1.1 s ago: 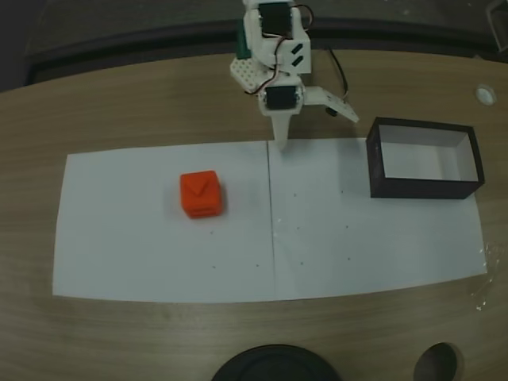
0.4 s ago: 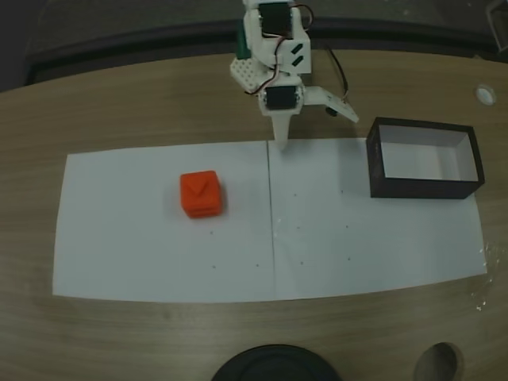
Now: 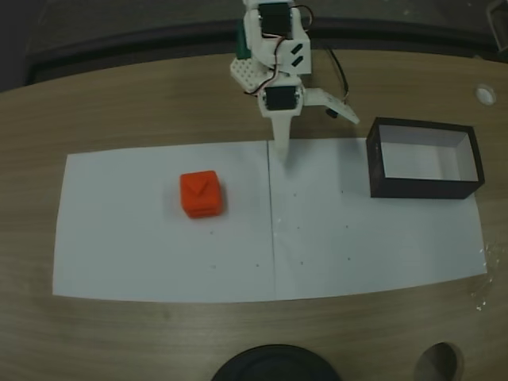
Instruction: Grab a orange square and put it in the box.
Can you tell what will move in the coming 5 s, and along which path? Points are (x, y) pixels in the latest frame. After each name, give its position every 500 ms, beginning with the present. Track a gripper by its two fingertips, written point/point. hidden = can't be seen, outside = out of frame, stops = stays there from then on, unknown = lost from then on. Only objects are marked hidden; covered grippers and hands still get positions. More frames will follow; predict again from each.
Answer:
orange block: (201, 194) (201, 194) (201, 194) (201, 194) (201, 194) (203, 193) (320, 140) (437, 87) (437, 116) (436, 135) (425, 146)
gripper: (282, 155)/(282, 162) (275, 147)/(274, 156) (244, 137)/(236, 145) (214, 160)/(192, 200) (213, 175)/(193, 216) (210, 185)/(199, 208) (252, 180)/(250, 204) (436, 84)/(460, 88) (437, 111)/(459, 114) (438, 129)/(458, 134) (435, 134)/(455, 139)

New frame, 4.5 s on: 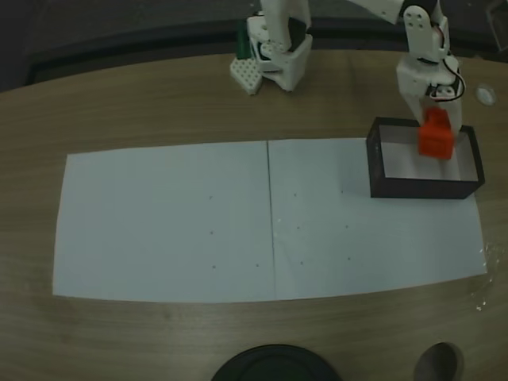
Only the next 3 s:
orange block: (436, 135) (425, 146) (415, 157) stops
gripper: (438, 129)/(458, 134) (435, 134)/(455, 139) (430, 139)/(460, 150) (346, 107)/(346, 107) (286, 56)/(286, 56) (286, 115)/(286, 115) (282, 160)/(282, 160)

